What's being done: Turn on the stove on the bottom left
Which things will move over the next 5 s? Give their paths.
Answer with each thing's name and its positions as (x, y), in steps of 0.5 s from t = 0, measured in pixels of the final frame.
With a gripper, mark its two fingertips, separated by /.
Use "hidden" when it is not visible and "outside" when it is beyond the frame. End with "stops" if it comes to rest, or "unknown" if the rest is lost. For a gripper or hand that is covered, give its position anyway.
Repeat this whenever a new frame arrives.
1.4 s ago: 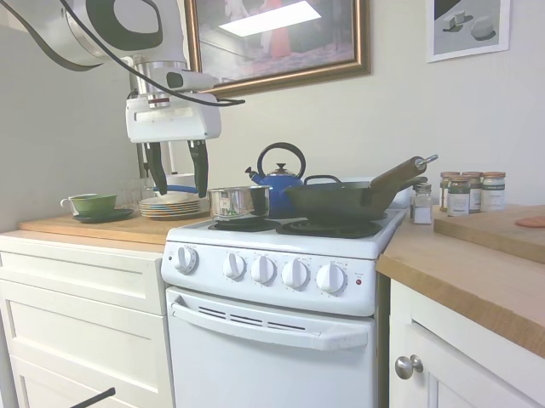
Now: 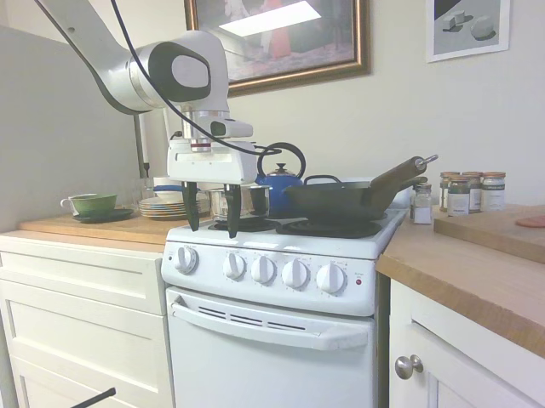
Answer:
gripper: (229, 231)/(198, 226) (231, 237)/(205, 232) (228, 241)/(212, 238) (224, 239)/(222, 239) (227, 245)/(227, 245) (236, 249)/(236, 249) (235, 253)/(235, 253) (233, 254)/(233, 254) (230, 254)/(230, 254) (225, 258)/(225, 258) (225, 257)/(225, 257)

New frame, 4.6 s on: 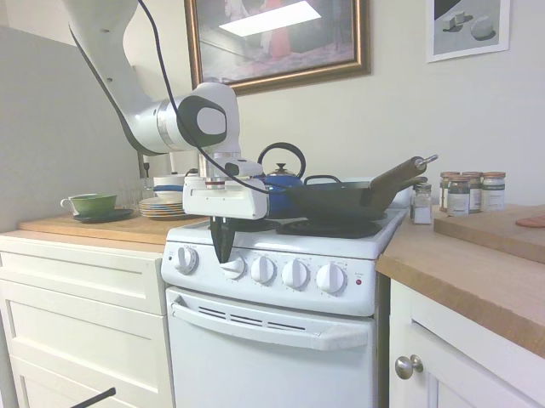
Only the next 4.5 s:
gripper: (225, 258)/(225, 258) (225, 257)/(225, 257) (223, 261)/(223, 261) (223, 264)/(223, 264) (223, 273)/(223, 273) (224, 279)/(224, 279) (219, 284)/(219, 284) (203, 271)/(203, 271) (195, 257)/(195, 257) (191, 252)/(191, 252)

